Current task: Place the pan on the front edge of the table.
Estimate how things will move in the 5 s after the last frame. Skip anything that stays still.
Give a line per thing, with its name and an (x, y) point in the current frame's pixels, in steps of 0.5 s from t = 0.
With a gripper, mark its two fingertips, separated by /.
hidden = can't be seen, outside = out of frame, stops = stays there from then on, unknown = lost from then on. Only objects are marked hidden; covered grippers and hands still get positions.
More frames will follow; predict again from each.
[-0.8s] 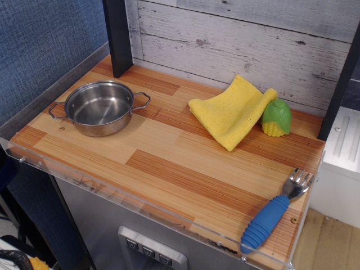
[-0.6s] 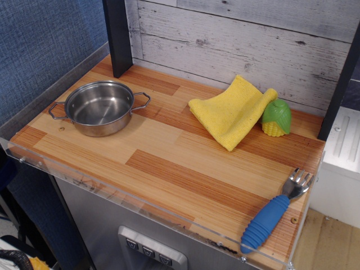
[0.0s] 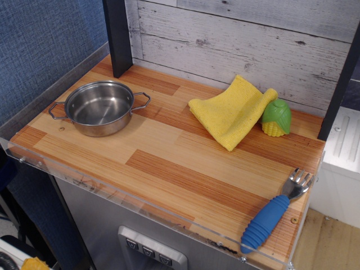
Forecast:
small steel pan: (100, 109) (100, 109) (100, 109) (100, 109) (100, 109) (100, 109) (97, 107) (93, 105) (96, 92) (114, 66) (129, 60)
black robot gripper: outside outside (104, 50)/(82, 30) (104, 92)/(85, 67) (108, 114)/(92, 88) (113, 135)/(97, 108) (111, 133)/(103, 119) (107, 128)/(103, 120) (110, 104)/(106, 96) (124, 75)/(120, 67) (139, 71)/(134, 63)

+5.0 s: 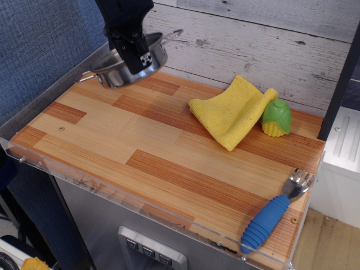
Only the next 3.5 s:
small steel pan: (129, 60) (147, 102) (162, 129) (178, 156) (180, 161) stops
black robot gripper: (139, 71)/(134, 63) (152, 119)/(147, 109) (170, 152)/(165, 142) (187, 185)/(182, 175) (191, 198)/(180, 177) (192, 207)/(174, 171) (195, 169)/(174, 133) (185, 120)/(161, 87)

